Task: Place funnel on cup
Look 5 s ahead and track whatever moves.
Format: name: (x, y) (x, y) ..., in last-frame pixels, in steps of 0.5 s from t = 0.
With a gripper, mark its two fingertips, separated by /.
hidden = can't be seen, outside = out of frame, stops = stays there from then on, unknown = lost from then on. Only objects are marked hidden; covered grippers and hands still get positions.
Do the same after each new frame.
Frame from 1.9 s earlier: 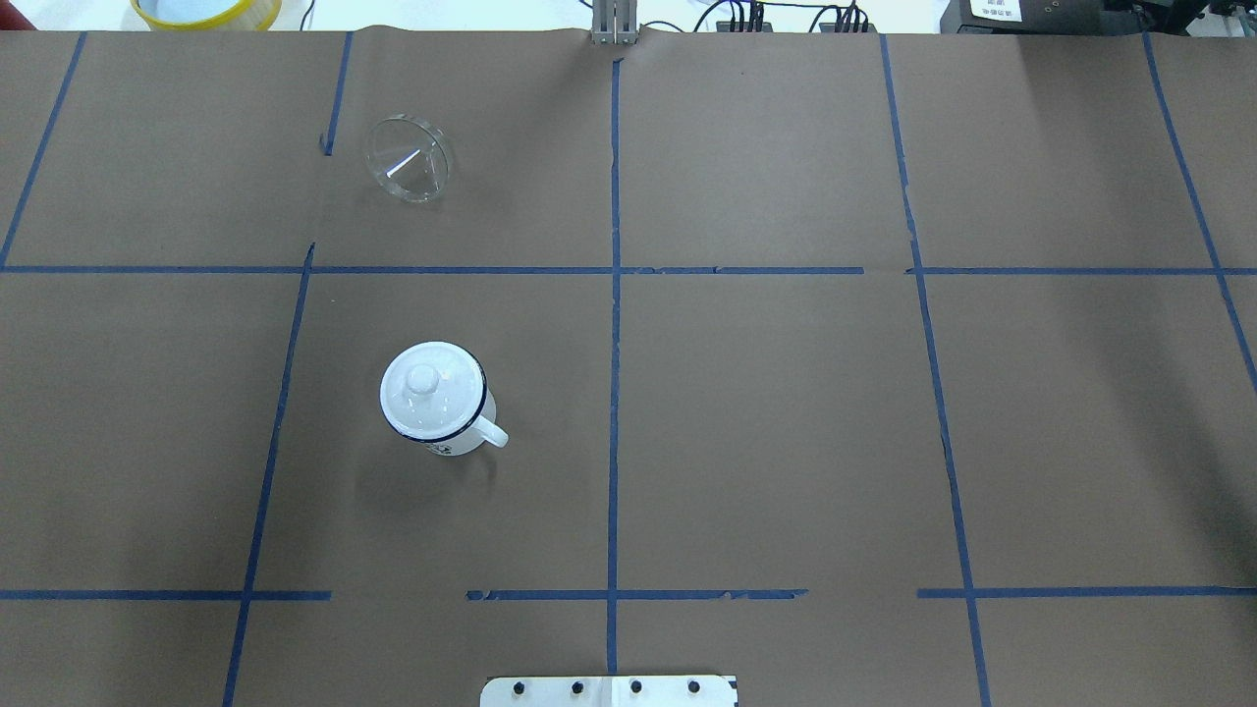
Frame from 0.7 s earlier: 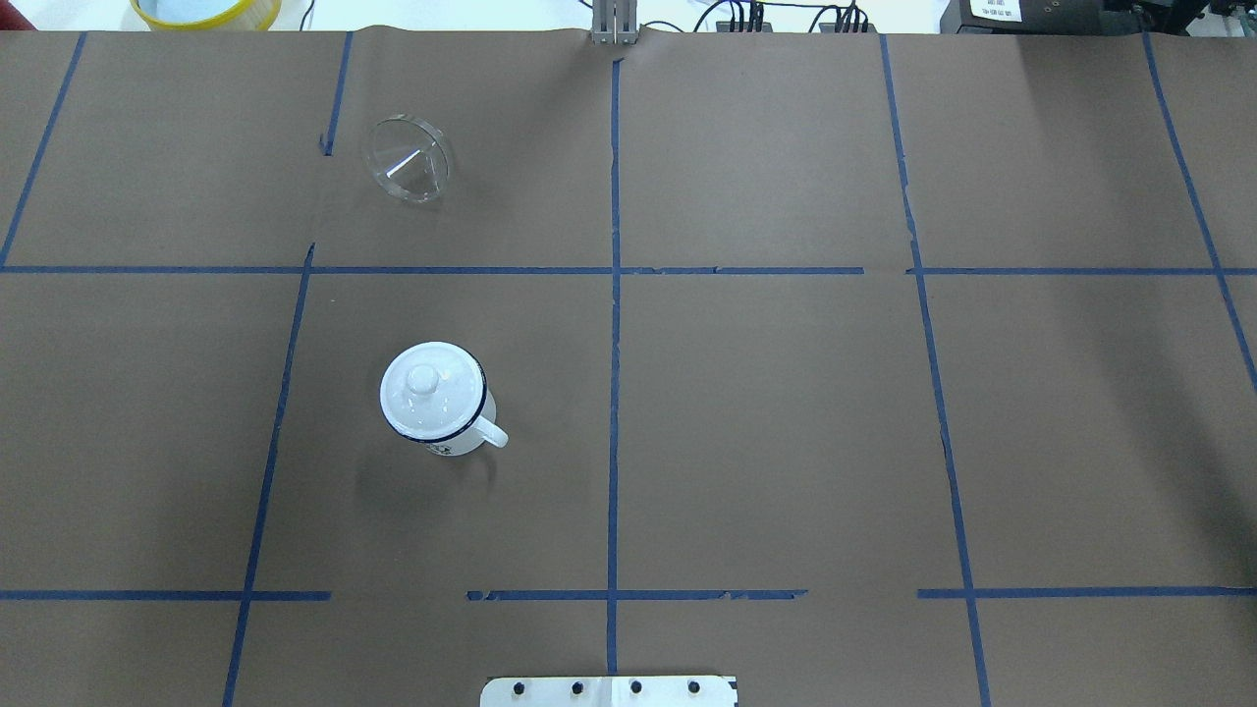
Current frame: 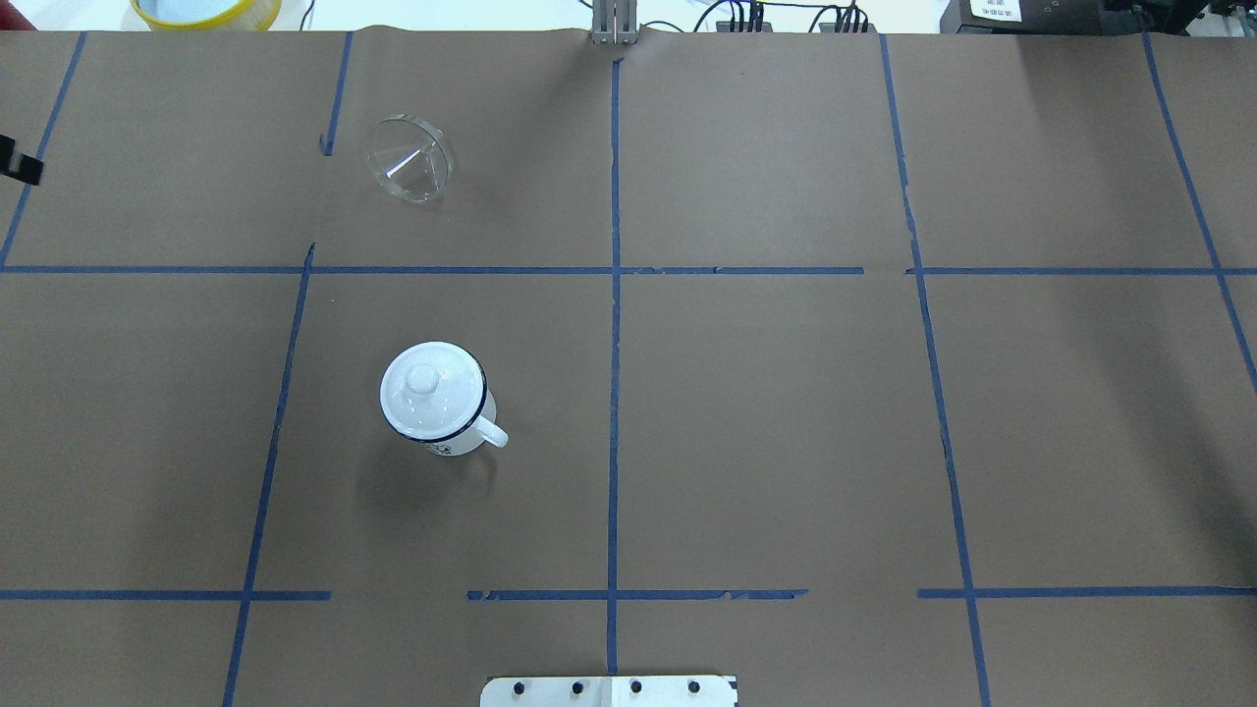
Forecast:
white round lid with knob: (432, 389) (432, 389) (432, 389) (432, 389) (432, 389) (430, 384) (423, 366) (416, 349) (337, 313) (292, 361) (307, 386)
robot's left gripper: outside/(33, 177) (209, 248)/(294, 243) (342, 347)/(428, 334) (375, 393)/(457, 381) (392, 383)/(467, 372) (394, 383)/(466, 372) (410, 381)/(450, 375) (389, 342)/(422, 337) (281, 308)/(316, 309) (254, 355)/(285, 355) (289, 386)/(317, 386)

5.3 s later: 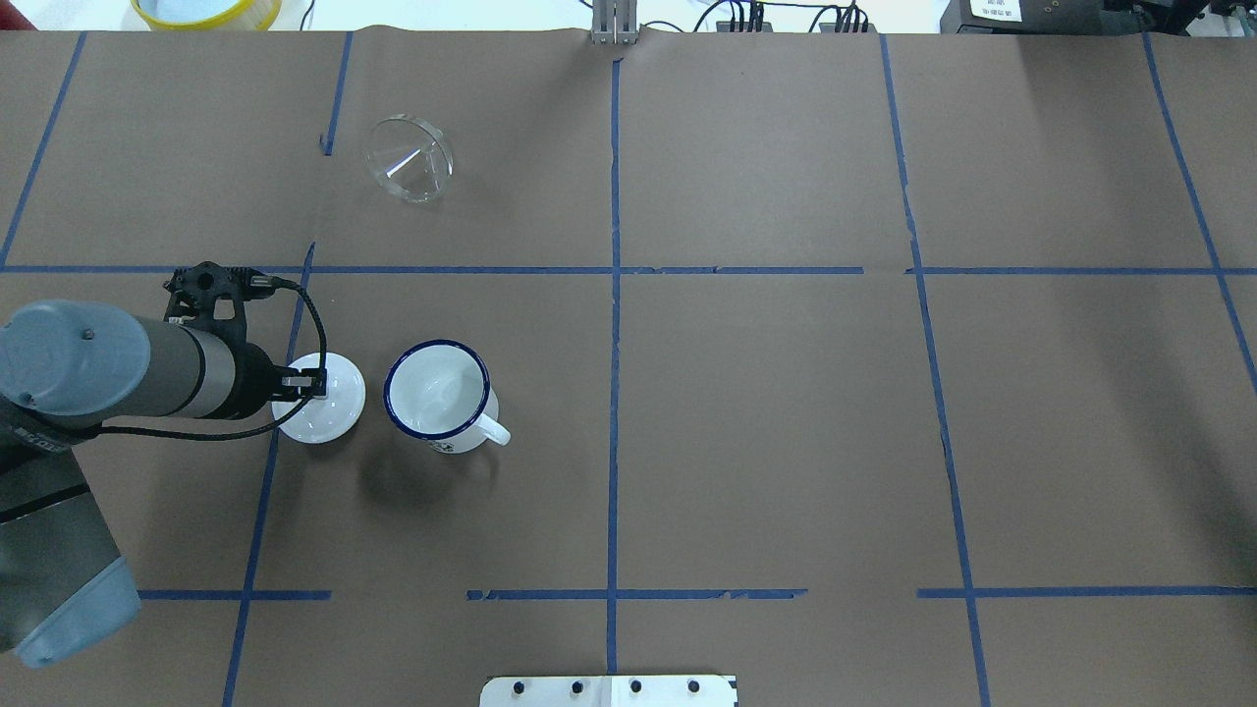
clear glass funnel: (409, 159) (409, 159) (409, 159) (409, 159) (409, 159) (409, 159) (404, 155) (405, 140) (412, 133) (389, 177) (366, 221)
robot's left gripper: (296, 394)/(324, 394) (302, 397)/(330, 397) (287, 391)/(348, 391) (316, 320)/(384, 292) (378, 217)/(413, 155) (392, 168)/(413, 105) (393, 133)/(405, 93) (401, 109)/(402, 106) (428, 74)/(429, 71) (422, 90)/(425, 87) (387, 175)/(391, 173)

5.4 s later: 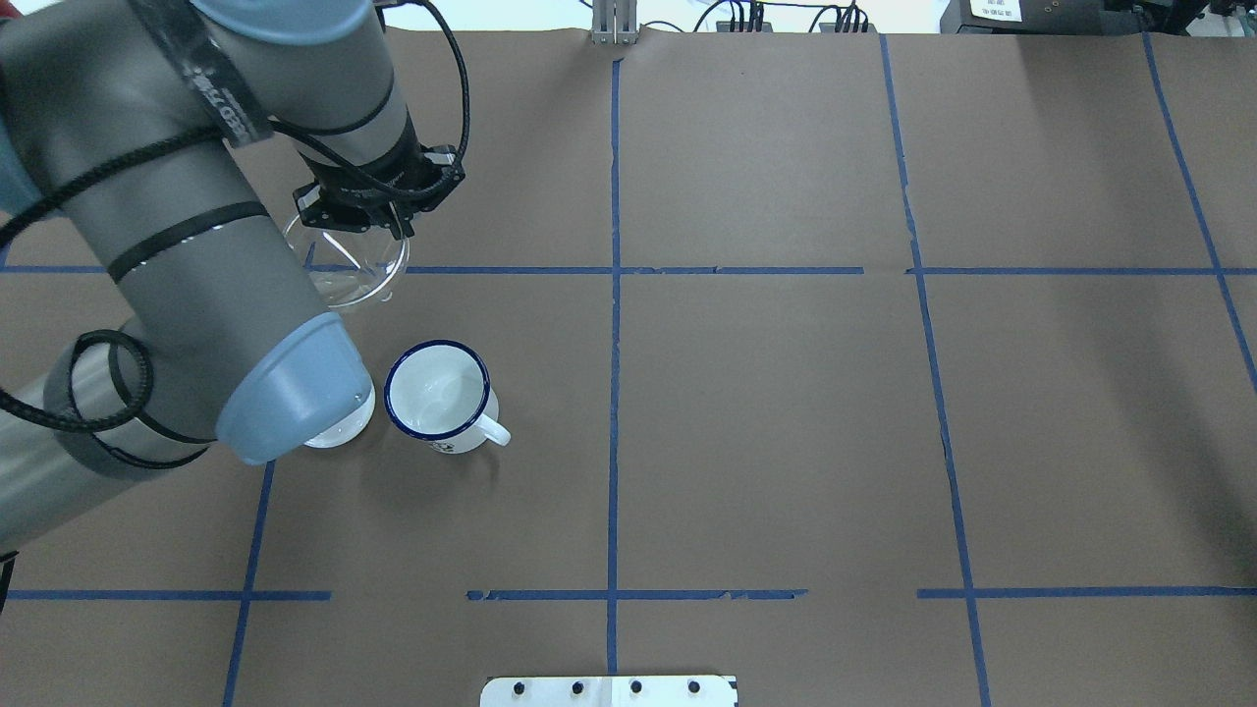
clear glass funnel: (348, 255) (393, 313) (427, 369) (432, 387) stops
robot's left gripper: (415, 265)/(419, 264) (461, 333)/(465, 332) (473, 355)/(477, 354) (473, 379)/(476, 379) (471, 381)/(481, 379) (443, 372)/(507, 362) (325, 256)/(420, 261) (26, 132)/(119, 167) outside outside outside

